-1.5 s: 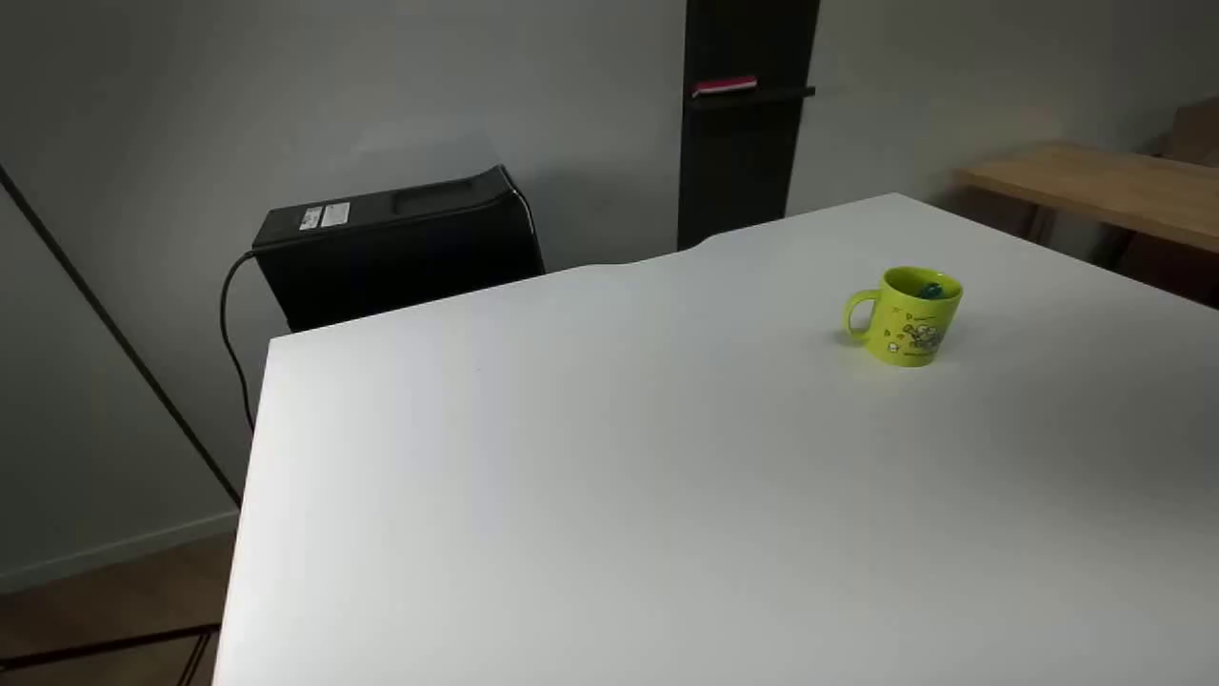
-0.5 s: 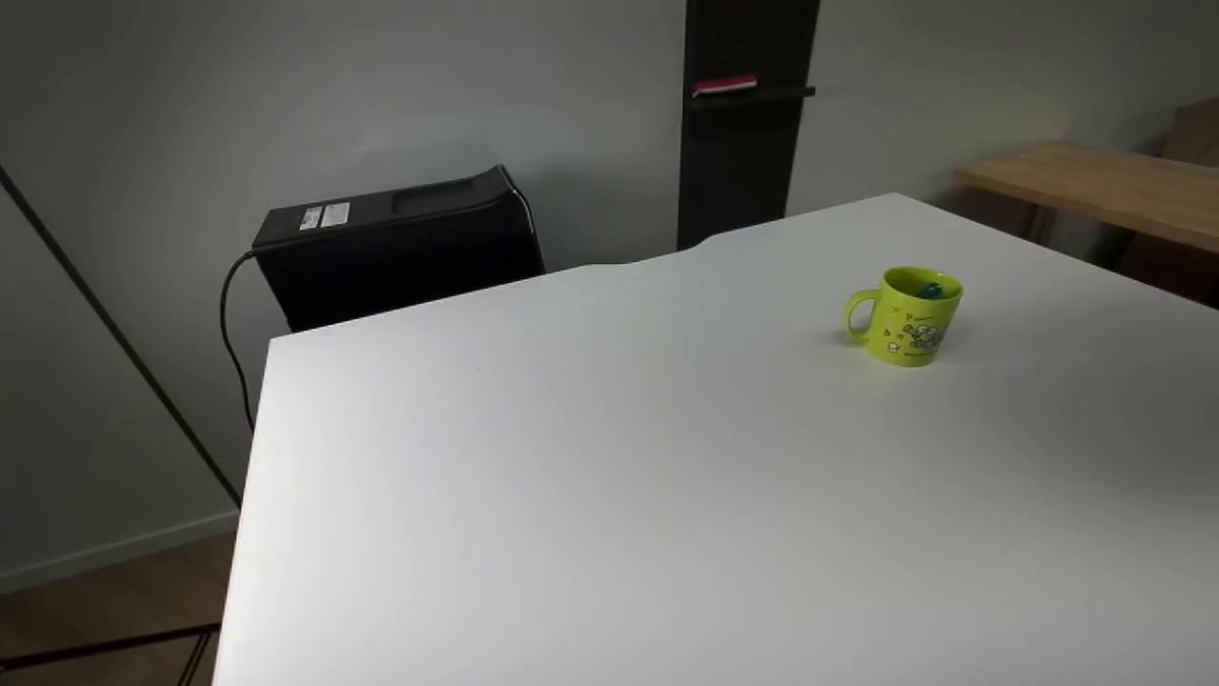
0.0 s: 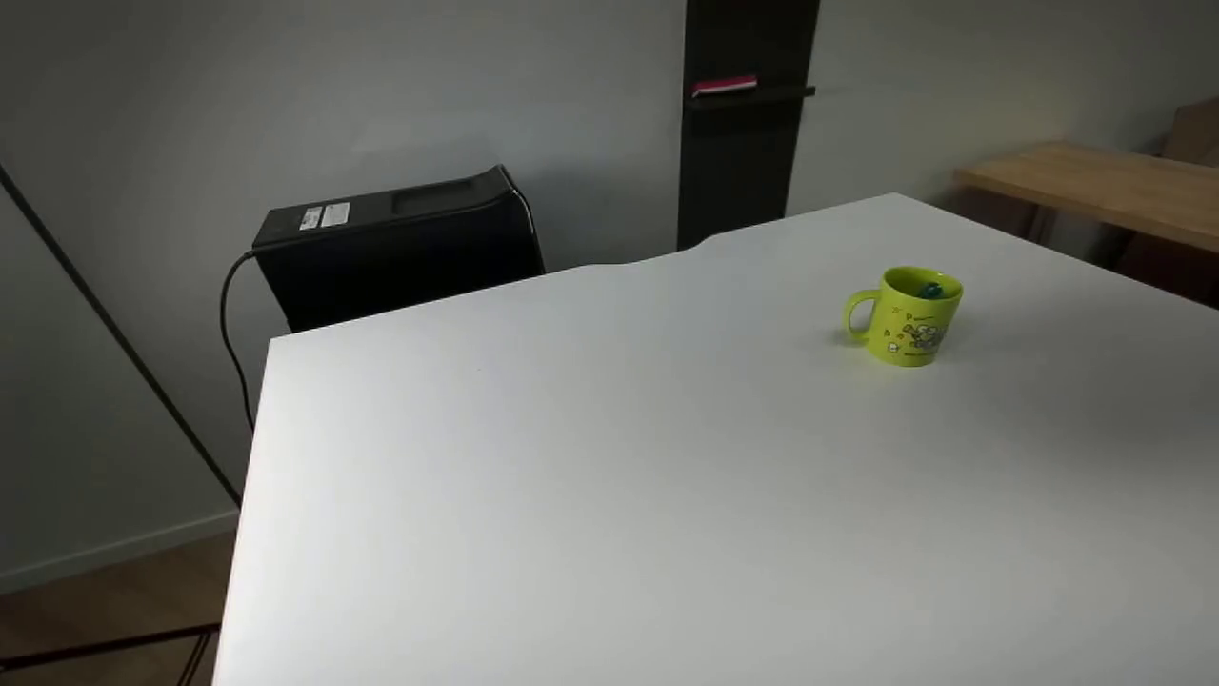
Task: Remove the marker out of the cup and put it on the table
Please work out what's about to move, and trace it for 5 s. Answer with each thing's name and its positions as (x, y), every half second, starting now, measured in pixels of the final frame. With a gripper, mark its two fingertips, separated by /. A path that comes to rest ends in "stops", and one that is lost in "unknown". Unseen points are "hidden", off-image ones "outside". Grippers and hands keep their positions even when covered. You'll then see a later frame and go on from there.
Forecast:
gripper: outside outside/(1211, 182) (1135, 174)/(1102, 186) (1056, 201)/(1023, 216) (1014, 233)/(984, 251) (1004, 245)/(975, 265) (991, 249)/(961, 270) (979, 258)/(948, 280) (964, 263)/(933, 286) (954, 266)/(922, 291) (954, 266)/(922, 290)

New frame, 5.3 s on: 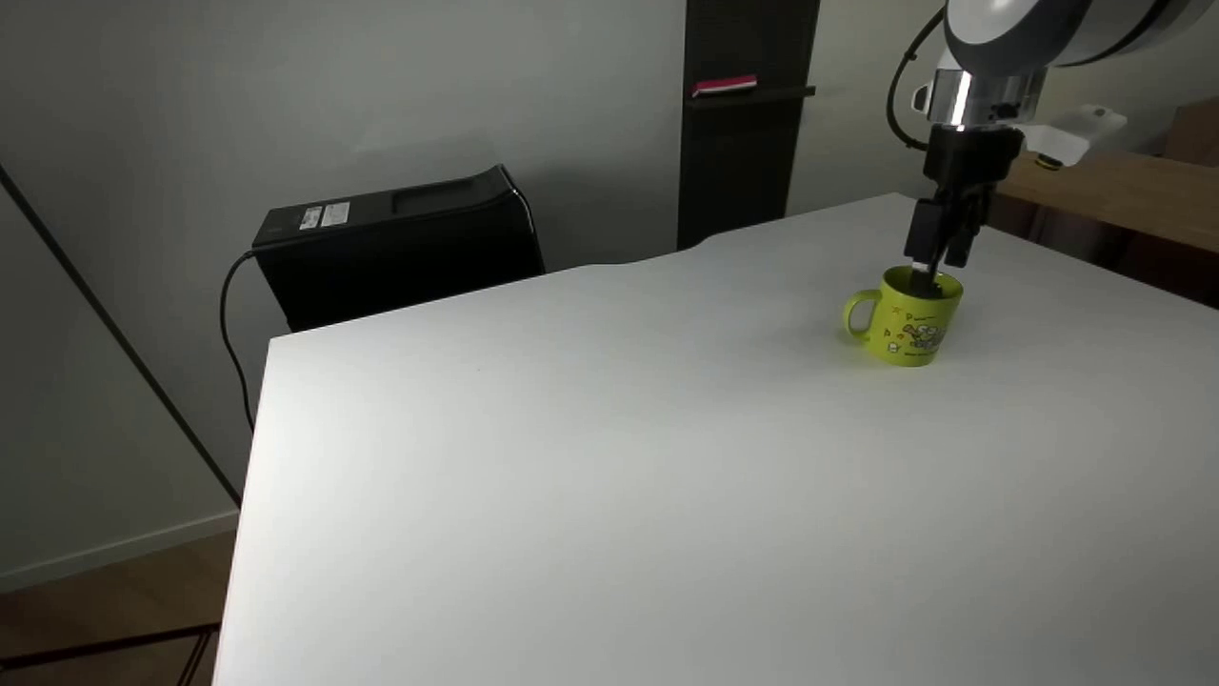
green marker: (909, 318) (909, 318) (909, 318) (910, 317) (915, 311) (921, 279) (926, 222) (911, 203) (869, 247) (868, 289) (873, 328)
gripper: (954, 266)/(922, 290) (956, 267)/(923, 291) (958, 267)/(925, 292) (954, 277)/(934, 292) (958, 281)/(949, 288) (959, 261)/(949, 266) (968, 185)/(958, 190) (955, 166)/(946, 170) (908, 226)/(899, 234) (904, 274)/(895, 283) (914, 316)/(906, 326)

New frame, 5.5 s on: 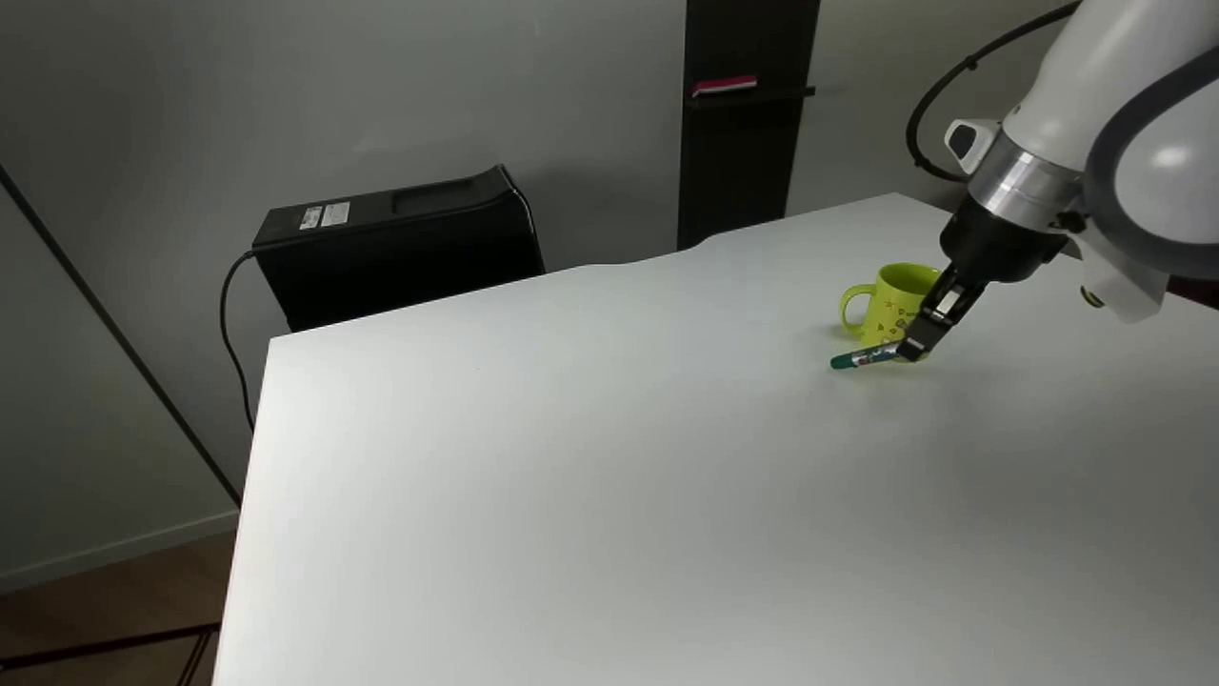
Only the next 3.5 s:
green marker: (876, 354) (876, 371) (876, 387) (879, 401) (895, 402) (902, 395) (895, 406) (891, 414)
gripper: (915, 343)/(907, 353) (900, 355)/(892, 367) (906, 378)/(898, 390) (931, 415)/(923, 426) (963, 410)/(939, 443) (993, 347)/(953, 386) (1051, 277)/(979, 304) (1060, 261)/(982, 285)

